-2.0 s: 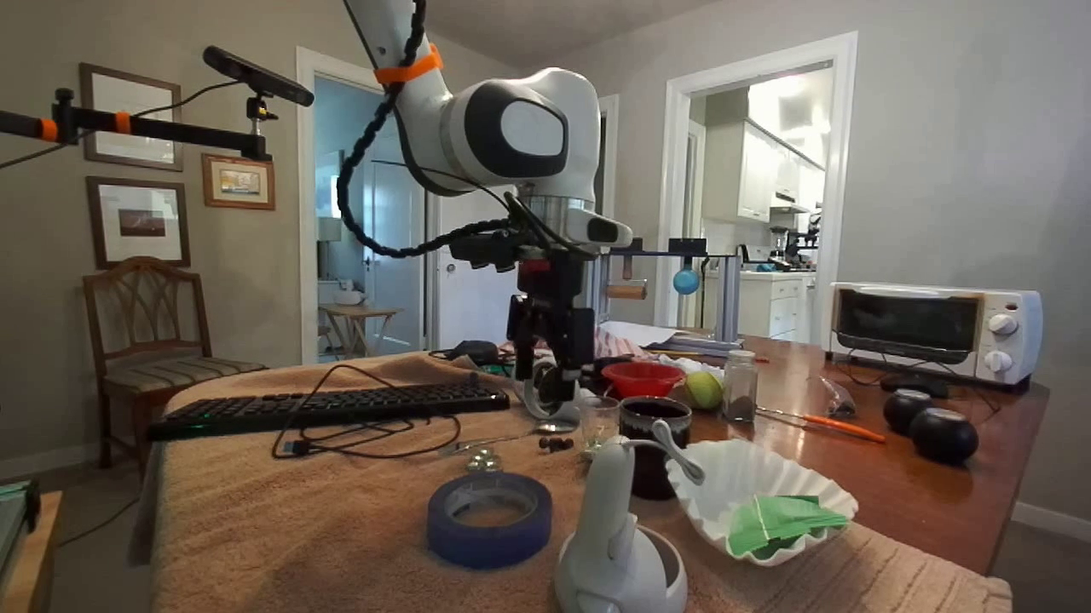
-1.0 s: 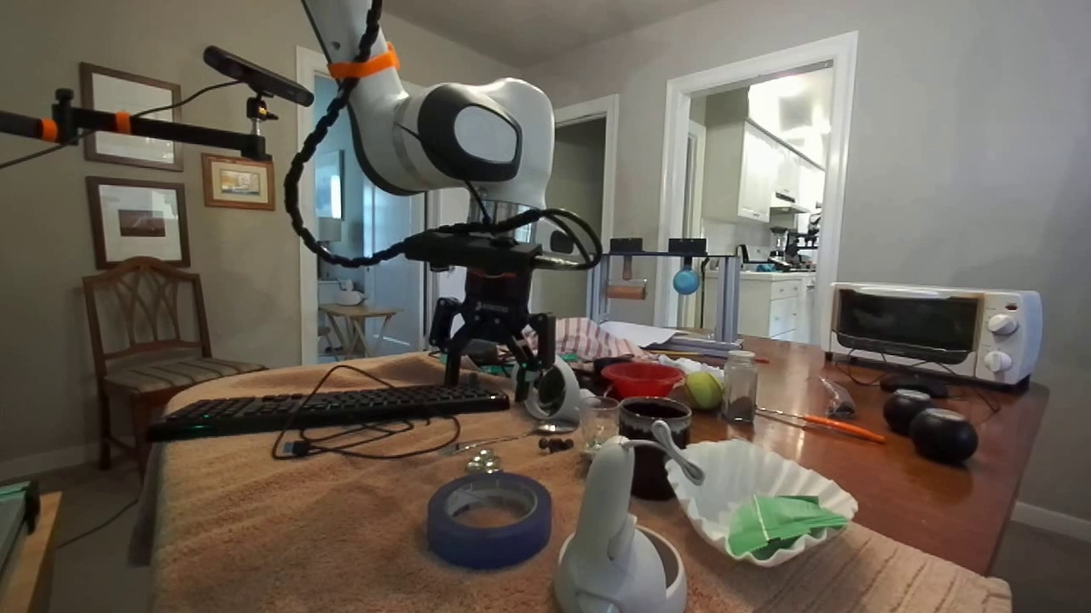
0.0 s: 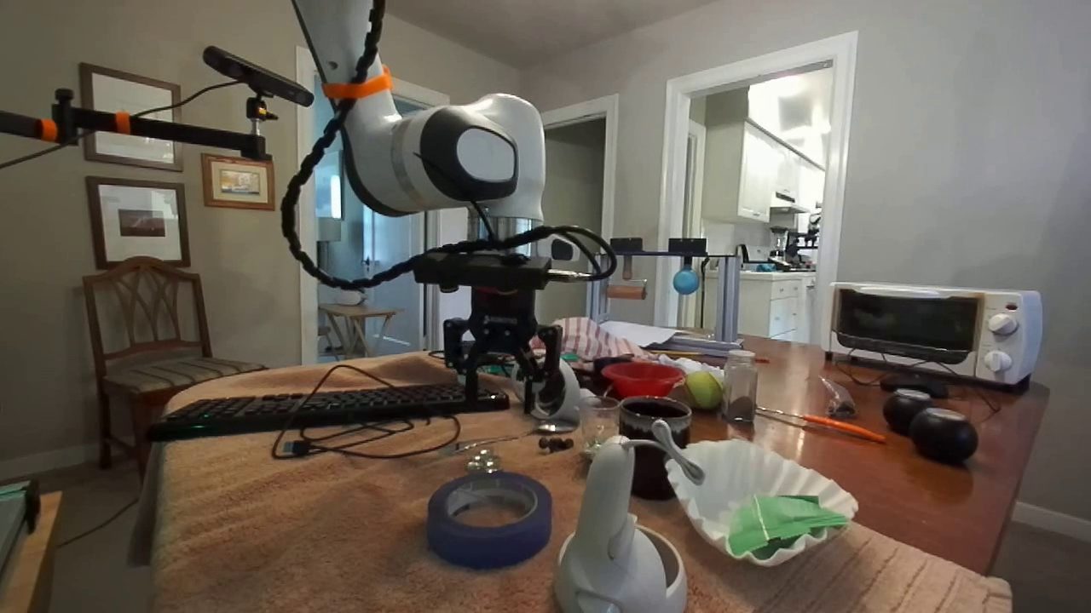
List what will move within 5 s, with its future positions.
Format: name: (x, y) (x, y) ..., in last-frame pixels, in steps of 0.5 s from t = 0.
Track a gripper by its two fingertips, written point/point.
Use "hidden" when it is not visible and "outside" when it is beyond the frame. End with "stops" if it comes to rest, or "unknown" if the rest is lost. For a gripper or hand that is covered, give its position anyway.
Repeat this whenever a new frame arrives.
glass marble: (486, 455) (486, 455) (486, 455) (486, 455) (486, 455) (486, 455) (486, 455) (496, 446) (530, 417) (571, 391) (592, 385)
gripper: (528, 409)/(473, 403) (517, 428)/(471, 425) (509, 436)/(465, 434) (507, 441)/(466, 439) (505, 446)/(473, 444) (501, 449)/(476, 447) (497, 451)/(478, 450) (498, 449)/(482, 448) (542, 414)/(527, 413) (583, 382)/(569, 381) (602, 380)/(588, 378)

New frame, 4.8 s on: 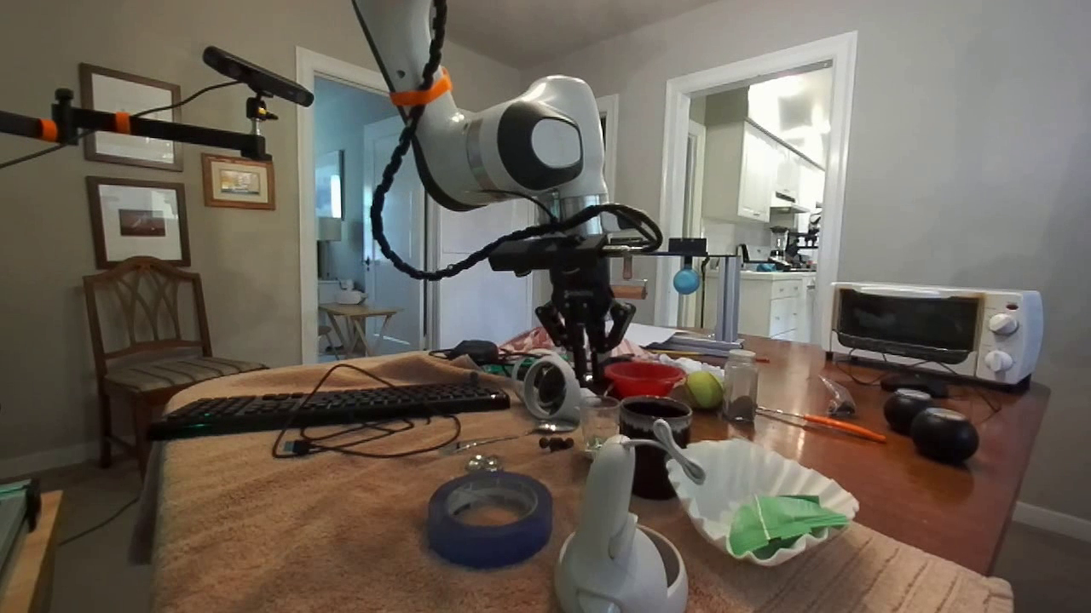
glass marble: (588, 381) (598, 391) (600, 433) stops
gripper: (597, 378)/(584, 377) (605, 382)/(591, 381) (614, 384)/(569, 382) (565, 395)/(501, 390) (538, 403)/(469, 398) (529, 412)/(455, 408) (530, 413)/(455, 411) (513, 413)/(439, 413) (500, 421)/(442, 422) (493, 433)/(444, 434) (486, 445)/(446, 447)

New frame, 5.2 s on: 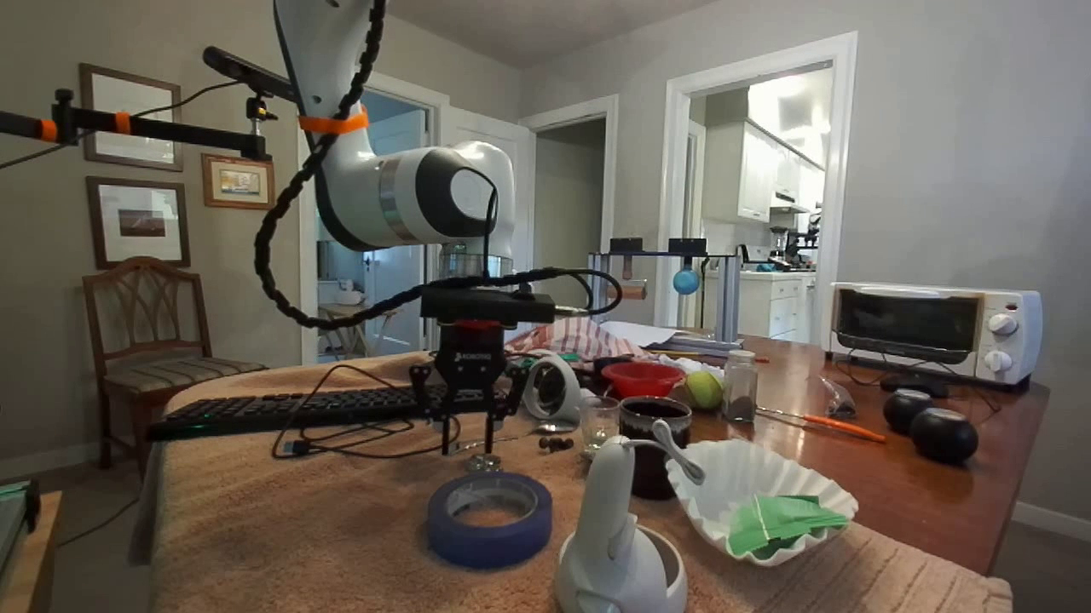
glass marble: (477, 460) (477, 460) (477, 460) (477, 460) (477, 460) (477, 458) (480, 451) (483, 443) (512, 400) (541, 388) (567, 390)
gripper: (487, 449)/(447, 451) (491, 452)/(455, 454) (488, 453)/(458, 455) (487, 454)/(460, 456) (485, 455)/(465, 457) (483, 455)/(472, 456) (484, 451)/(477, 452) (486, 444)/(479, 445) (513, 401)/(506, 401) (568, 359)/(561, 359) (586, 373)/(579, 372)

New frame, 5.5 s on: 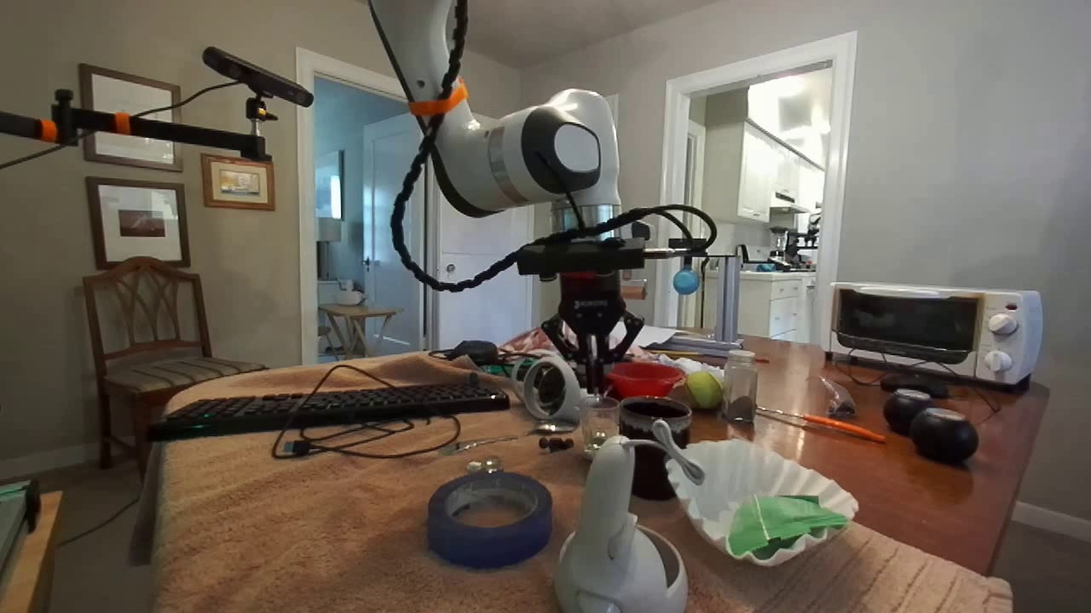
glass marble: (595, 392) (595, 438) stops
glass marble: (493, 465) (493, 465) (493, 465) (493, 465) (493, 465) (493, 465) (493, 465) (493, 465) (493, 465) (494, 462) (509, 439)
gripper: (602, 391)/(595, 391) (612, 389)/(566, 390) (576, 381)/(506, 381) (532, 407)/(466, 404) (511, 429)/(475, 427) (510, 444)/(479, 442) (511, 453)/(481, 451) (509, 458)/(486, 456) (507, 461)/(486, 460) (500, 460)/(491, 460) (512, 442)/(504, 442)

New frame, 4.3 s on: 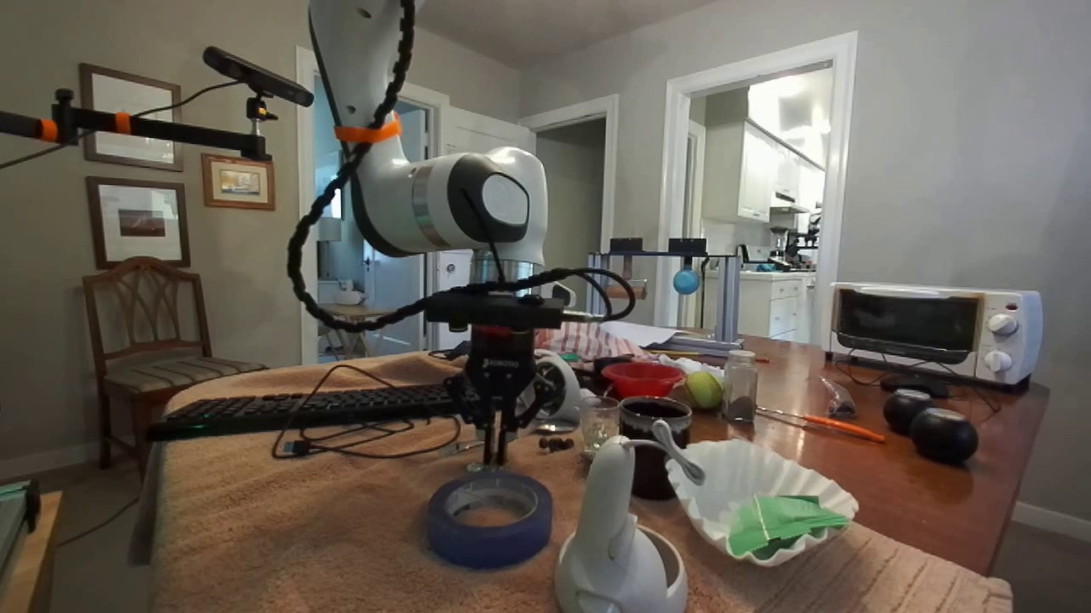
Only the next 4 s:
glass marble: (494, 463) (497, 456) (534, 405) (572, 374) (592, 375) (596, 403) (598, 434) stops
gripper: (501, 461)/(491, 460) (502, 456)/(494, 455) (539, 406)/(531, 406) (582, 370)/(575, 370) (598, 374)/(590, 374) (604, 389)/(593, 388) (625, 374)/(579, 373) (602, 360)/(534, 356) (575, 339)/(510, 332)

